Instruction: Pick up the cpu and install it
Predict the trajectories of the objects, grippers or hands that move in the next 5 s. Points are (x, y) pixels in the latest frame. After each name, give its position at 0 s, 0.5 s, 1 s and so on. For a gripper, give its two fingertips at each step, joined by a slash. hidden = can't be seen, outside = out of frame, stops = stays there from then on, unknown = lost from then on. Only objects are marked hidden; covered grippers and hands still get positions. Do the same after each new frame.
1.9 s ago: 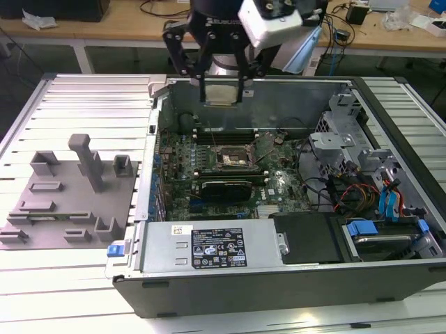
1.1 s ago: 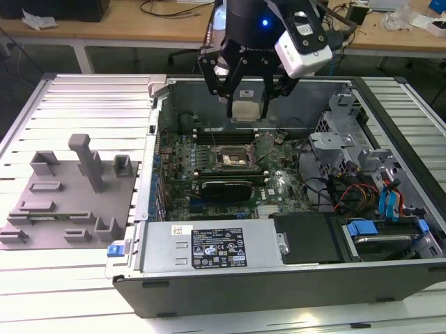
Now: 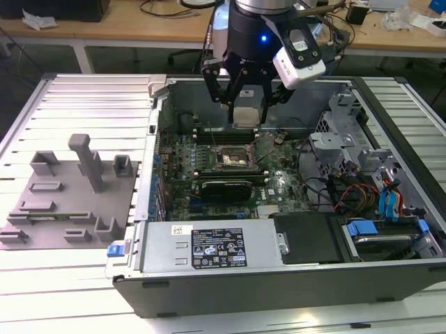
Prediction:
square silver CPU: (246, 118) (245, 116) (243, 115) (242, 115) (241, 117) (240, 119) (239, 121) (238, 122) (238, 128) (237, 132) (237, 132)
gripper: (259, 121)/(231, 121) (257, 120)/(231, 119) (255, 120)/(229, 119) (254, 119)/(229, 118) (254, 117)/(229, 117) (252, 118)/(228, 119) (251, 122)/(227, 123) (250, 125)/(227, 126) (249, 132)/(226, 133) stops

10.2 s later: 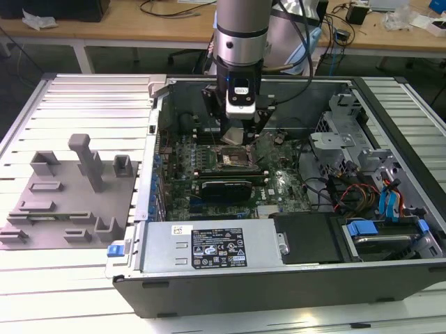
gripper: (244, 144)/(225, 136) (244, 145)/(226, 136) (243, 146)/(226, 136) (242, 147)/(227, 136) (241, 148)/(228, 136) (240, 149)/(228, 136) (239, 149)/(229, 136) (237, 150)/(230, 136) (235, 151)/(231, 137) stops

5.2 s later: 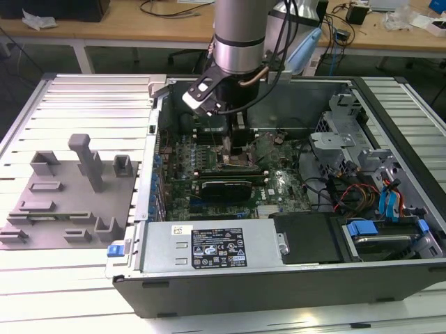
square silver CPU: (233, 144) (234, 146) (234, 149) (234, 151) (234, 152) stops
gripper: (235, 154)/(232, 139) (235, 156)/(233, 141) (235, 159)/(233, 145) (234, 162)/(233, 147) stops

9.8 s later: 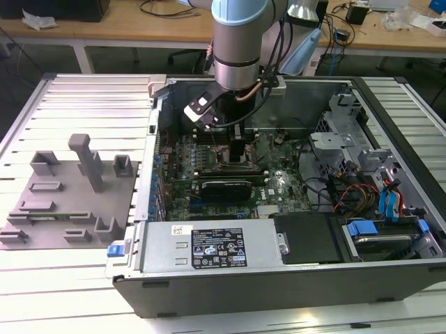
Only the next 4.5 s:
gripper: (234, 163)/(232, 146) (234, 161)/(232, 145) (234, 159)/(232, 149) (233, 155)/(233, 153) (234, 154)/(234, 154) (234, 155)/(234, 154) (234, 155)/(234, 155) (234, 154)/(234, 153) (235, 150)/(235, 149) (235, 149)/(235, 148)

